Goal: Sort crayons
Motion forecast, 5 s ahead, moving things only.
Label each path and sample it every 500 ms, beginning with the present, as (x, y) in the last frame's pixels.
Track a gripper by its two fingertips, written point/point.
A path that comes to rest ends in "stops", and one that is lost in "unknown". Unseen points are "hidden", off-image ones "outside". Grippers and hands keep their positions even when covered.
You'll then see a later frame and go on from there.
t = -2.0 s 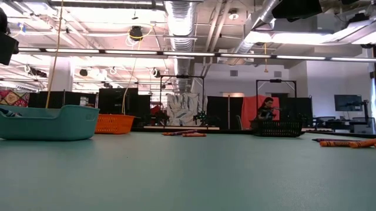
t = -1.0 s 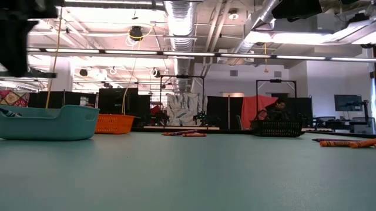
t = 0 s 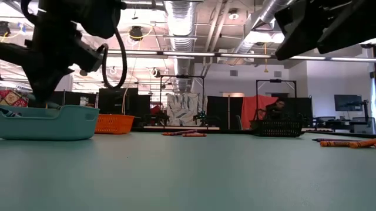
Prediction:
robot's left gripper: (35, 98)/(35, 98) (50, 86)/(44, 87) (14, 78)/outside outside outside outside outside outside outside outside outside
robot's right gripper: (324, 46)/(283, 54) (316, 20)/(275, 35) (313, 8)/(272, 27) outside/(291, 5) outside outside outside outside outside/(293, 10) outside/(290, 12) outside

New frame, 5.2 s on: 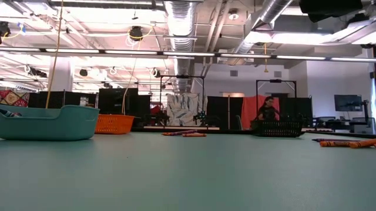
purple crayon: hidden hidden hidden hidden hidden hidden hidden hidden hidden (207, 55) (242, 90)
robot's left gripper: outside outside outside outside outside outside outside outside outside (171, 47)/(174, 55) (195, 69)/(198, 79)
robot's right gripper: outside/(310, 1) outside/(310, 0) outside outside outside outside outside outside outside (204, 67)/(204, 67) (245, 101)/(245, 101)

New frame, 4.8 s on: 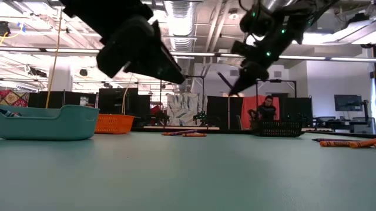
purple crayon: (228, 84) (263, 98) hidden hidden hidden hidden hidden hidden hidden hidden hidden
robot's left gripper: (183, 68)/(186, 78) (206, 76)/(209, 84) (221, 70)/(226, 75) (221, 70)/(227, 75) (217, 76)/(221, 81) (220, 78)/(223, 83) (201, 100)/(200, 107) (124, 133)/(111, 142) (47, 85)/(12, 82) outside outside
robot's right gripper: (228, 94)/(228, 94) (263, 104)/(263, 104) (275, 119)/(275, 119) (281, 125)/(281, 124) (276, 110)/(276, 108) (295, 90)/(294, 91) (303, 74)/(295, 79) (283, 56)/(272, 62) (283, 33)/(268, 41) (333, 42)/(305, 52) (358, 46)/(322, 57)

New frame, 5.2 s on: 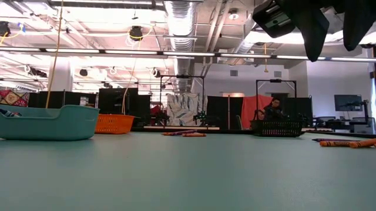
blue crayon: hidden hidden hidden hidden hidden (75, 67) (100, 68) (83, 64) (39, 101) (40, 107) hidden
robot's left gripper: outside outside outside outside outside (83, 68)/(83, 68) (116, 57)/(116, 57) (91, 66)/(91, 66) (46, 103)/(46, 103) (52, 109)/(51, 110) (51, 108)/(46, 110)
robot's right gripper: (357, 44)/(320, 55) (372, 33)/(330, 47) outside/(340, 34) outside/(343, 28) outside/(343, 27) outside/(359, 21) outside outside outside/(372, 16) outside/(352, 59) outside/(354, 69)

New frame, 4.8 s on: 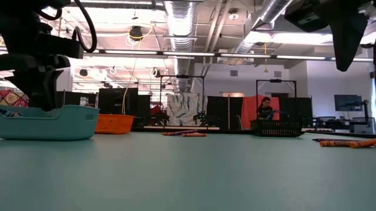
purple crayon: (336, 141) (336, 141) (336, 141) (336, 141) (336, 141) (333, 140) (330, 140) (310, 123) (286, 102) (276, 99) (275, 109)
robot's left gripper: (54, 109)/(49, 111) (76, 81)/(73, 80) (141, 10)/(136, 6) (192, 81)/(187, 84) (206, 43)/(199, 41) (201, 34)/(192, 30) (198, 37)/(188, 34) (195, 42)/(185, 39) (195, 43)/(185, 40) (198, 47)/(189, 44) (197, 53)/(189, 51)
robot's right gripper: outside/(352, 68) outside/(366, 95) (341, 113)/(330, 110) (324, 112)/(324, 110) (330, 122)/(330, 121) (338, 141)/(339, 139) (333, 143)/(333, 143) (315, 128)/(315, 128) (275, 96)/(275, 96) (271, 97)/(271, 97) (273, 117)/(273, 117)

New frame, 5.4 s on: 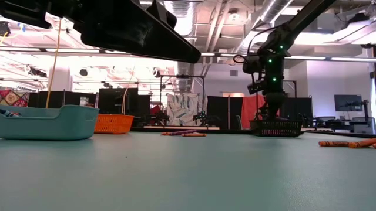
robot's left gripper: (197, 55)/(190, 53) (197, 55)/(190, 53) (197, 55)/(190, 53) (196, 54)/(187, 51) (195, 53)/(186, 50) (198, 46)/(188, 43) (202, 33)/(192, 27) (205, 25)/(196, 18) stops
robot's right gripper: (271, 118)/(270, 117) (271, 118)/(271, 116) (276, 106)/(277, 104) (302, 86)/(302, 88) outside outside outside outside outside outside outside

